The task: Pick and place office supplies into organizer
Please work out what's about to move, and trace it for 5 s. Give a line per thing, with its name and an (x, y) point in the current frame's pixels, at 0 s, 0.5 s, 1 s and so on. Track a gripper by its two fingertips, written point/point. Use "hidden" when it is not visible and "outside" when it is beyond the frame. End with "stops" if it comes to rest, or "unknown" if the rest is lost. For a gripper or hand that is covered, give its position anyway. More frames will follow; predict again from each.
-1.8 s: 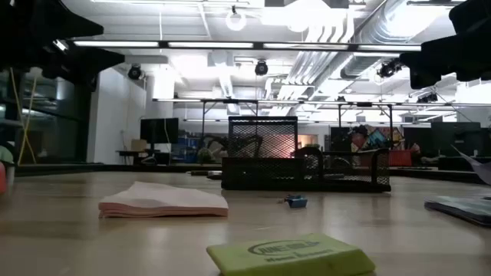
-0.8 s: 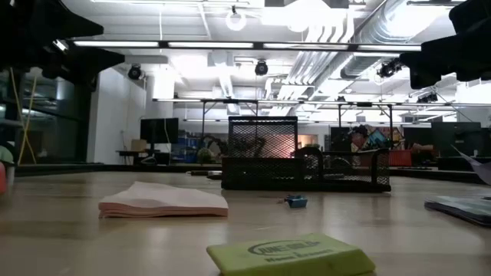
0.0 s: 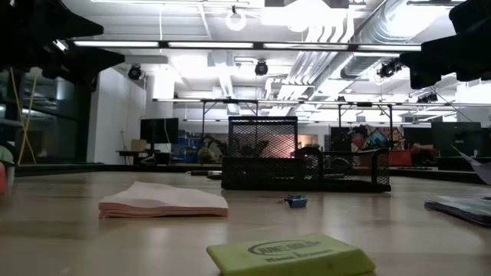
robot's left gripper: (126, 58)/(107, 35) (125, 62)/(108, 29) (121, 60)/(98, 23) (126, 63)/(107, 32) (127, 63)/(107, 31) (142, 49)/(120, 22) (175, 76)/(163, 61) (179, 91)/(177, 77) (183, 80)/(177, 61) stops
robot's right gripper: (420, 51)/(400, 60) (420, 24)/(400, 38) outside/(391, 15) (392, 58)/(385, 75) (394, 59)/(385, 74) (389, 63)/(381, 80) (380, 53)/(373, 73) (383, 29)/(381, 52) outside outside outside

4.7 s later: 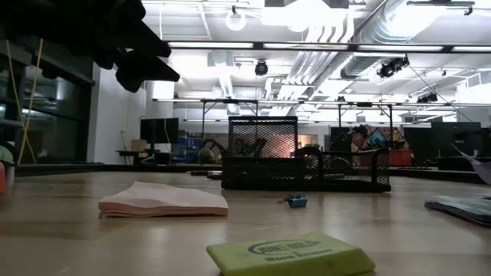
red-handled scissors: hidden hidden hidden hidden hidden (480, 103) (446, 108) (384, 95) hidden hidden hidden
robot's left gripper: (183, 79)/(177, 61) (183, 79)/(177, 61) (183, 81)/(176, 63) (182, 82)/(176, 64) (182, 82)/(176, 64) (182, 82)/(176, 64) (181, 86)/(174, 70) stops
robot's right gripper: outside outside outside outside outside outside (488, 113)/(487, 113) (378, 73)/(378, 73) outside outside (330, 31)/(330, 31)

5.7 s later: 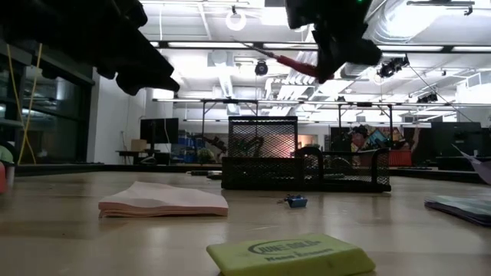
red-handled scissors: (292, 64) (277, 65) (272, 72) (279, 86) hidden hidden hidden hidden hidden hidden hidden
robot's left gripper: (183, 90)/(180, 78) (181, 93)/(178, 84) (182, 93)/(178, 83) (180, 94)/(182, 85) (177, 99)/(180, 93) (176, 104)/(174, 99) (191, 70)/(189, 79) (210, 14)/(221, 28) (231, 21)/(245, 43) (225, 20)/(236, 35) outside
robot's right gripper: (322, 81)/(322, 81) (316, 85)/(315, 85) (312, 78)/(311, 78) (329, 110)/(329, 109) outside outside outside outside outside outside outside

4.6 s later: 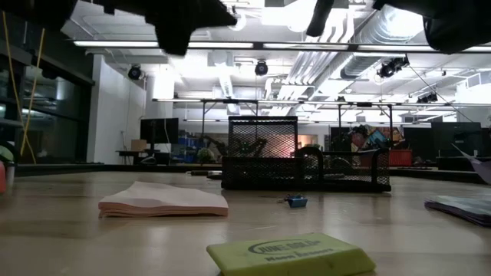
robot's left gripper: (229, 11)/(240, 25) outside outside outside outside outside outside outside outside outside outside

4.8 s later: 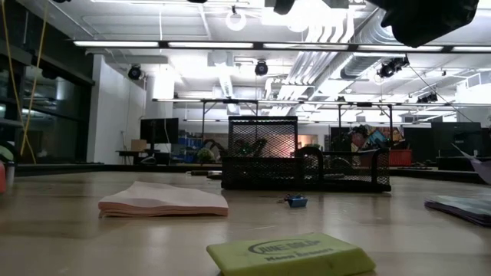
red-handled scissors: hidden hidden hidden (249, 42) (244, 39) (238, 35) (233, 54) (245, 97) (242, 100) (282, 120) (282, 122)
robot's left gripper: outside outside (231, 9)/(232, 11) (255, 50)/(256, 52) (236, 28)/(237, 28) (216, 5)/(216, 5) (218, 40)/(218, 39) (231, 80)/(231, 79) (233, 84)/(233, 83) (230, 70)/(230, 67) (229, 23)/(227, 14)
robot's right gripper: outside outside outside outside outside outside outside/(365, 0) (360, 2)/(366, 11) (359, 5)/(365, 13) (353, 9)/(360, 17) (354, 29)/(360, 35)

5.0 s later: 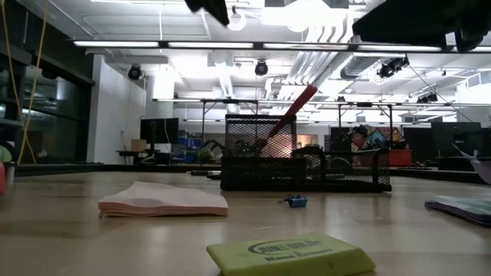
robot's left gripper: (229, 23)/(227, 14) outside outside (215, 16)/(205, 7) (209, 55)/(202, 48) (206, 63)/(199, 58) (210, 46)/(202, 40) (210, 56)/(205, 53) (210, 58)/(206, 56) (211, 54)/(210, 50) (208, 61)/(210, 60)
robot's right gripper: (354, 29)/(360, 35) (347, 38)/(352, 43) outside (291, 25)/(293, 30) (273, 60)/(274, 63) (260, 115)/(260, 117) (248, 122)/(247, 125) (248, 52)/(243, 60) (236, 22)/(233, 25) (194, 63)/(195, 63) (194, 63)/(194, 63)

